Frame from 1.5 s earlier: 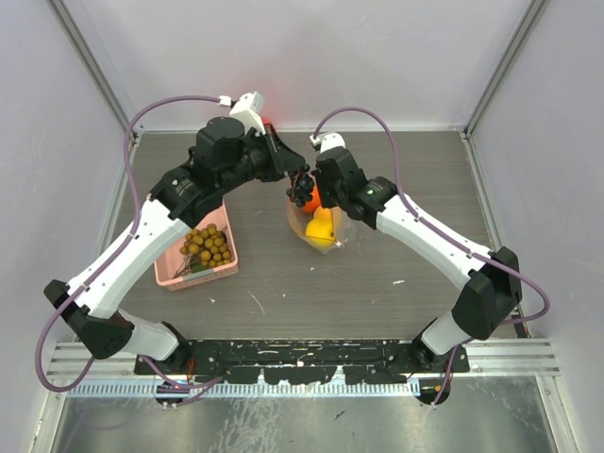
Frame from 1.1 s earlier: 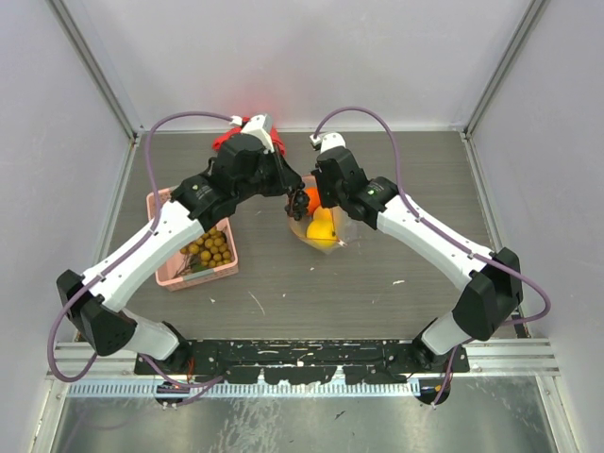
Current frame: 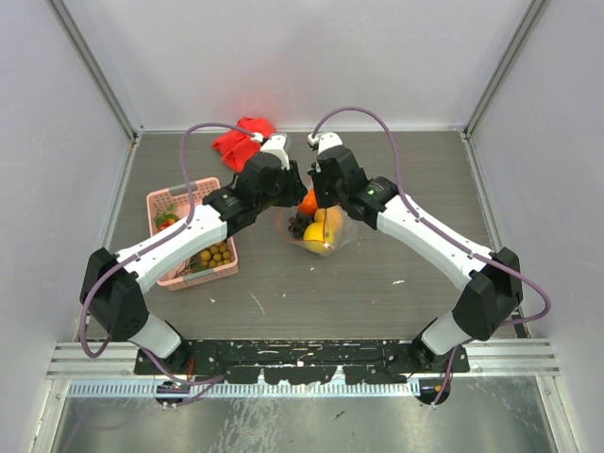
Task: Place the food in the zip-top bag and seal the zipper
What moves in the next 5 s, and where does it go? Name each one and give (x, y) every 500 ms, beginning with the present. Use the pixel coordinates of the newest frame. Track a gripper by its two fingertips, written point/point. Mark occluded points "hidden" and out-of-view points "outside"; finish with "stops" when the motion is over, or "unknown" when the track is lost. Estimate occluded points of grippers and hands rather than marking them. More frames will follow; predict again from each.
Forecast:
clear zip-top bag: (318, 221) (318, 220) (319, 219) (306, 218) (291, 217) (294, 218) (297, 219) (302, 220) (315, 221) (323, 221) (323, 221)
dark grape bunch: (299, 225) (299, 225) (299, 226) (297, 221) (294, 214) (293, 216) (293, 219) (300, 220) (310, 221) (316, 221) (316, 221)
yellow lemon: (318, 237) (318, 237) (319, 237) (310, 236) (299, 236) (300, 237) (302, 239) (308, 240) (320, 240) (327, 240) (327, 240)
small bright orange: (310, 202) (310, 202) (310, 202) (287, 210) (261, 219) (270, 216) (279, 213) (288, 213) (301, 210) (309, 209) (309, 209)
pale orange peach: (328, 219) (328, 219) (328, 219) (309, 229) (286, 240) (291, 241) (297, 242) (307, 238) (324, 227) (334, 221) (334, 221)
robot's left gripper: (297, 190)/(306, 190) (281, 193)/(300, 193) (268, 219)/(284, 219) (281, 228)/(283, 228) (283, 200)/(284, 200) (275, 210)/(277, 210) (274, 210)/(275, 210) (272, 212)/(274, 212) (259, 208)/(272, 207) (203, 200)/(231, 192) (165, 209)/(193, 196)

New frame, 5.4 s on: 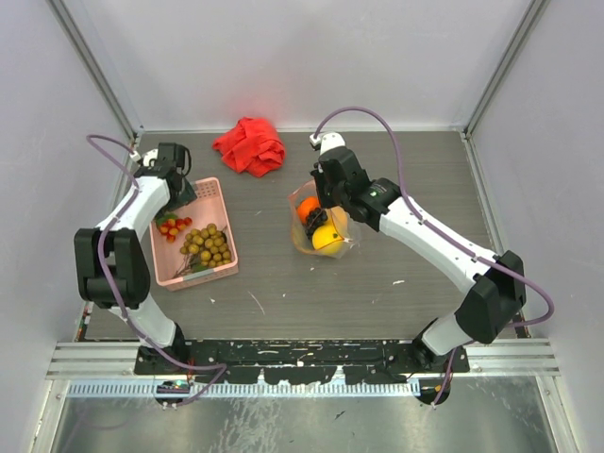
red cherry tomato bunch: (172, 226) (174, 226) (178, 225) (181, 220) (185, 216) (224, 205) (269, 207) (306, 217) stops
robot's left gripper: (161, 215)/(183, 203) (158, 219)/(178, 208) (168, 223)/(179, 217) (176, 217)/(177, 216) (181, 202)/(182, 202) (215, 184)/(217, 183) (274, 193)/(275, 194) (314, 199)/(315, 201) (311, 202)/(312, 203) (306, 197)/(308, 199) (297, 191)/(312, 203)

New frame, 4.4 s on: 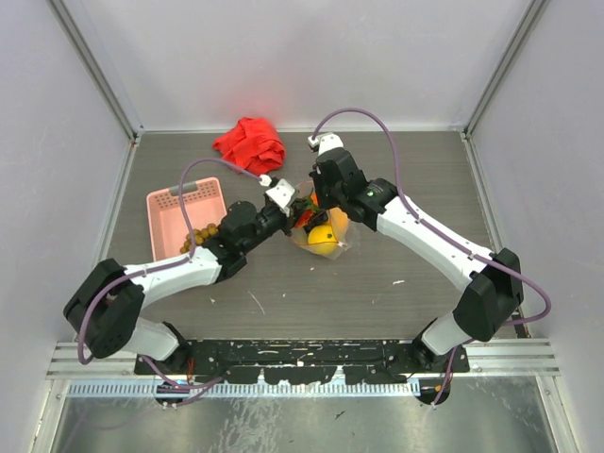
clear zip-top bag: (322, 221) (321, 221) (319, 220) (318, 220) (315, 220) (312, 220) (299, 223) (290, 226) (288, 226) (288, 228) (291, 231)
dark grape bunch: (316, 221) (316, 220) (316, 218) (315, 217) (312, 218) (309, 218) (296, 222) (289, 225) stops
red cherry tomato bunch: (305, 214) (305, 214) (305, 214) (305, 214) (301, 214) (298, 213) (287, 217) (281, 220) stops
yellow lemon: (323, 240) (321, 240) (319, 240) (317, 240) (313, 240) (308, 241) (295, 245) (286, 249) (284, 250) stops
small bright orange: (316, 203) (316, 203) (317, 204) (317, 204) (313, 206) (308, 209) (294, 218) (286, 223) (285, 222) (286, 222) (291, 223)
pale orange peach: (335, 222) (336, 222) (336, 223) (337, 224) (331, 226) (324, 229) (307, 236) (297, 241) (295, 242) (294, 245) (297, 249)
robot's left gripper: (306, 201)/(308, 202) (299, 191)/(311, 201) (284, 189)/(304, 201) (264, 222)/(283, 225) (276, 230)/(289, 229) (287, 219)/(288, 218) (272, 213)/(273, 213) (263, 214)/(264, 214) (269, 213)/(270, 213) (262, 211)/(263, 212) (260, 209)/(261, 209)
robot's right gripper: (321, 193)/(321, 193) (321, 194)/(321, 193) (321, 193)/(321, 193) (321, 193)/(321, 193) (320, 194)/(320, 194) (320, 194)/(320, 194) (325, 201)/(325, 201) (326, 200)/(335, 196) (301, 208)/(329, 200) (321, 228)/(350, 217) (328, 223)/(350, 214)

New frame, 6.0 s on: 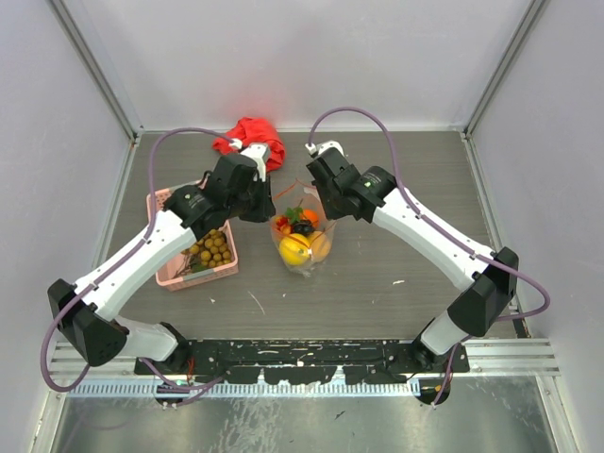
yellow-brown longan bunch: (206, 248) (206, 248) (206, 248) (206, 248) (209, 244) (213, 240) (216, 235) (214, 242) (211, 244) (204, 246) (206, 231)
robot's left gripper: (269, 209)/(274, 210) (242, 206)/(270, 207) (198, 235)/(230, 223) (172, 259)/(199, 235) (176, 271)/(195, 242) (195, 255)/(209, 225) (186, 246)/(205, 218) (187, 262)/(194, 234) (183, 258)/(187, 241) (176, 240)/(177, 238) (168, 217)/(169, 214)

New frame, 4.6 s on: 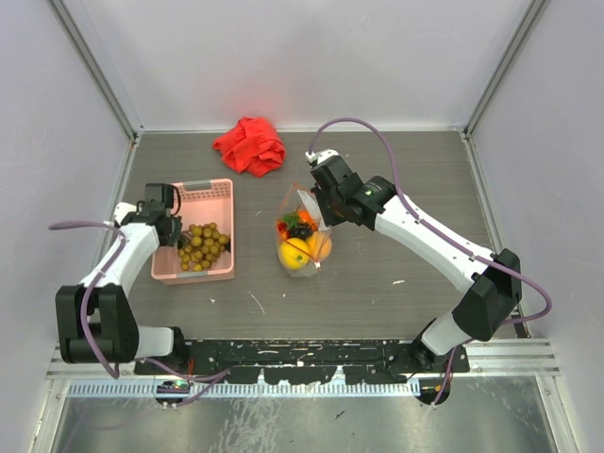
yellow-brown longan bunch: (202, 246) (208, 225) (223, 206) (257, 202) (290, 215) (293, 222) (295, 229) (292, 228) (288, 223) (285, 221) (283, 221)
robot's left gripper: (173, 236)/(173, 233) (172, 205)/(174, 202) (209, 172)/(211, 170) (240, 154)/(242, 155) (285, 176)/(287, 179) (297, 197)/(298, 200) (302, 212)/(303, 216) (296, 209)/(297, 213) (289, 196)/(290, 200) (284, 195)/(286, 198) (281, 197)/(283, 200)
robot's right gripper: (330, 215)/(330, 215) (330, 215)/(330, 215) (329, 214)/(329, 214) (325, 209)/(325, 209) (320, 211)/(321, 211) (318, 212)/(318, 212) stops

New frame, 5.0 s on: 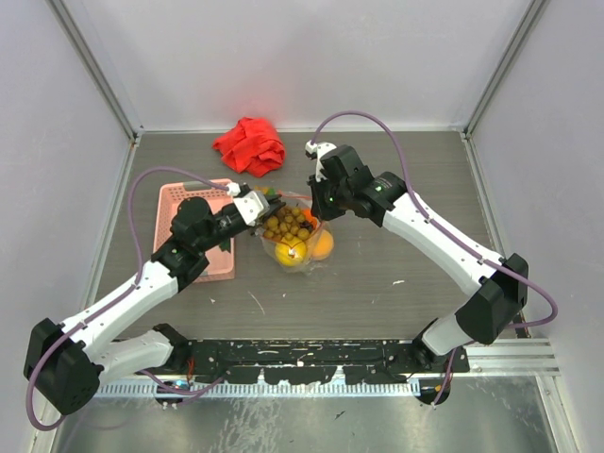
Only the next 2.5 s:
clear zip-top bag: (295, 232) (296, 232) (300, 237) (304, 239) stops
yellow-brown longan bunch: (283, 221) (286, 223) (286, 229) (291, 238) (300, 247) (303, 251)
yellow lemon: (291, 251) (293, 252) (297, 257) (302, 260) stops
robot's left gripper: (281, 197)/(283, 200) (286, 202)/(287, 205) (296, 216)/(297, 220) (307, 232)/(307, 236) (318, 246)/(318, 250) (317, 245)/(317, 249)
robot's right gripper: (314, 212)/(315, 212) (314, 210)/(314, 210) (304, 210)/(304, 210) (298, 211)/(298, 211) (294, 215)/(294, 215) (297, 216)/(297, 216)

